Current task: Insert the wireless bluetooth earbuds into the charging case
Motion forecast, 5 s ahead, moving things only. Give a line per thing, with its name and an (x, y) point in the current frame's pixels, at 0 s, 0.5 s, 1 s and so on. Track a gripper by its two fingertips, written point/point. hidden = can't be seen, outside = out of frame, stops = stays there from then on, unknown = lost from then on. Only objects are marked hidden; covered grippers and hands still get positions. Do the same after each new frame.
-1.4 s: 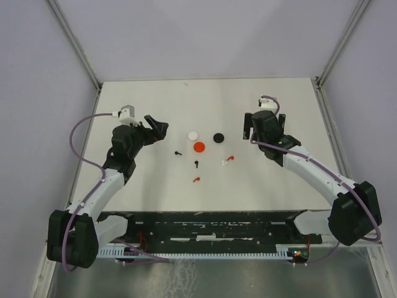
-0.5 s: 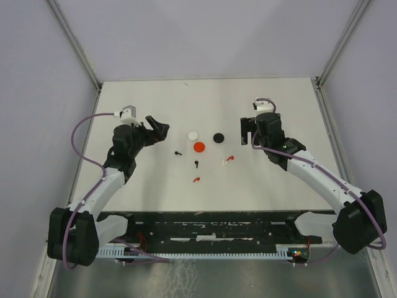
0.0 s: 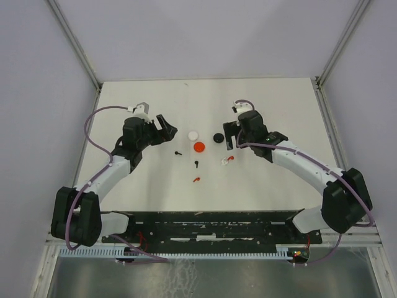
orange charging case: (199, 147) (199, 147) (199, 147) (196, 149) (191, 151) (192, 151) hidden hidden hidden (195, 136) (196, 136)
robot's left gripper: (160, 133)/(176, 129) (158, 136)/(174, 132) (156, 136)/(172, 132) (155, 136)/(171, 132) (153, 136)/(169, 131) (152, 136)/(169, 131) (153, 138)/(169, 133) (158, 136)/(172, 132) (176, 136)/(184, 132) (185, 134)/(190, 131) (189, 137)/(193, 134)
robot's right gripper: (227, 141)/(246, 136) (201, 143)/(218, 137) (192, 147)/(208, 141) (185, 154)/(200, 149) (185, 160)/(200, 152) (190, 159)/(201, 148) (187, 156)/(195, 147) (189, 153)/(197, 147) (198, 144)/(206, 140) (192, 140)/(200, 136) (191, 141)/(198, 137)

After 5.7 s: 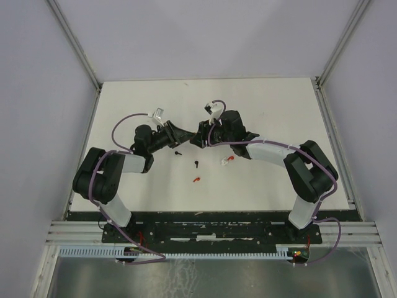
orange charging case: hidden (197, 136) hidden (197, 136) (198, 135) (197, 136) (196, 135) (188, 131) (186, 132) (182, 136) (180, 136)
robot's left gripper: (192, 136)/(195, 135) (193, 136)/(195, 135) (194, 136)/(195, 135) (194, 134)/(196, 133) (194, 133)/(195, 132) (195, 134)/(196, 133) (194, 133)/(195, 132) (186, 129)/(187, 128) (183, 130)/(183, 128) (179, 133)/(180, 132) (178, 134)/(178, 132)
robot's right gripper: (191, 141)/(198, 137) (191, 141)/(198, 137) (190, 142)/(200, 136) (202, 134)/(214, 129) (208, 137)/(222, 134) (200, 136)/(214, 132) (200, 139)/(214, 136) (207, 143)/(221, 140) (207, 159)/(219, 155) (202, 173)/(213, 168) (197, 181)/(207, 176)

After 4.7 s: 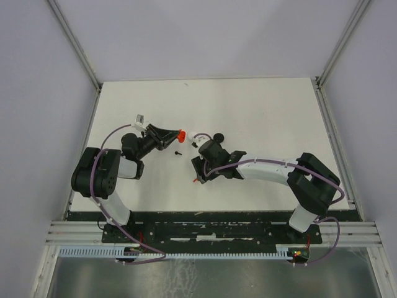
orange earbud: (197, 179) (197, 179) (197, 179) (197, 179) (198, 167) hidden (209, 148) (207, 152) stops
robot's right gripper: (198, 178)/(208, 172) (196, 182)/(205, 176) (195, 180)/(201, 177) (198, 178)/(200, 177) (201, 163)/(203, 162) (208, 151)/(210, 150) (209, 149)/(211, 148) (209, 150)/(210, 149) (206, 151)/(208, 149) (205, 151)/(213, 144) (208, 150)/(218, 148)

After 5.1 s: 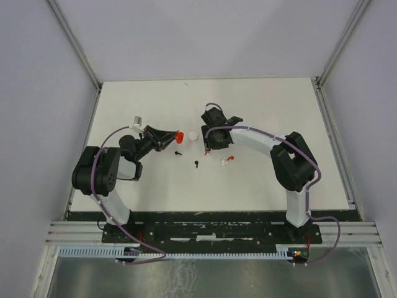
orange charging case: (179, 137) (179, 137) (179, 136) (179, 137) (178, 137) (177, 137) (177, 137) (177, 137) (181, 137) (191, 138) (192, 137)
orange earbud: (207, 153) (207, 152) (207, 152) (207, 153) (205, 152) (205, 152) (205, 152) (205, 152) (208, 140) (199, 131) (196, 124)
robot's left gripper: (176, 135)/(177, 133) (176, 134)/(176, 132) (176, 134)/(176, 132) (176, 134)/(176, 132) (175, 134)/(175, 132) (174, 134)/(175, 133) (174, 134)/(175, 133) (174, 134)/(175, 133) (178, 135)/(178, 134) (189, 136)/(189, 133) (189, 134)/(188, 132)
robot's right gripper: (207, 150)/(217, 148) (205, 150)/(215, 150) (205, 151)/(213, 151) (203, 152)/(210, 151) (200, 150)/(207, 149) (201, 150)/(208, 149) (203, 150)/(208, 150) (206, 150)/(206, 150) (206, 136)/(206, 136) (198, 126)/(198, 126) (196, 119)/(196, 119)

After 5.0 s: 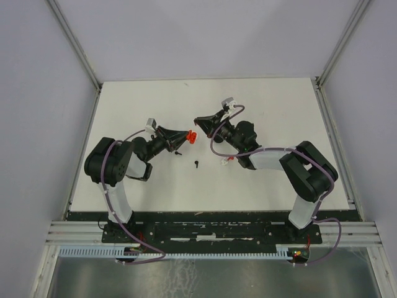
orange earbud: (196, 123) (195, 128) (195, 130) (194, 132) (194, 132) (194, 132) (195, 130) (195, 129) (196, 130) stops
robot's left gripper: (189, 135)/(188, 132) (189, 135)/(188, 132) (189, 134)/(188, 132) (189, 133)/(188, 130) (189, 133)/(188, 130) (189, 132)/(188, 129) (189, 132)/(188, 129) (188, 126)/(187, 124) (191, 130)/(191, 127) stops
robot's right gripper: (196, 119)/(196, 119) (196, 124)/(196, 124) (195, 127)/(195, 127) (194, 130)/(194, 130) (194, 131)/(195, 130) (194, 134)/(198, 131) (200, 123)/(207, 120) (206, 142)/(221, 138) (202, 142)/(217, 138) (204, 137)/(218, 133) (219, 145)/(233, 142)

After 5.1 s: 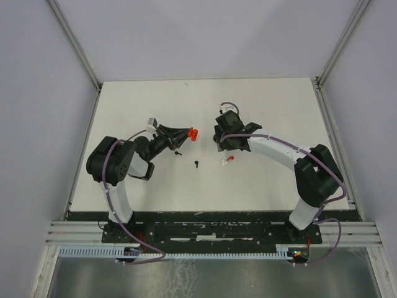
robot's right gripper: (222, 147)/(236, 144) (232, 153)/(246, 152) (233, 159)/(247, 157) (233, 157)/(246, 156) (232, 155)/(245, 153) (227, 153)/(237, 152) (223, 156)/(233, 155) (223, 154)/(230, 153) (227, 155)/(232, 154) (229, 155)/(231, 154) (218, 130)/(220, 130)

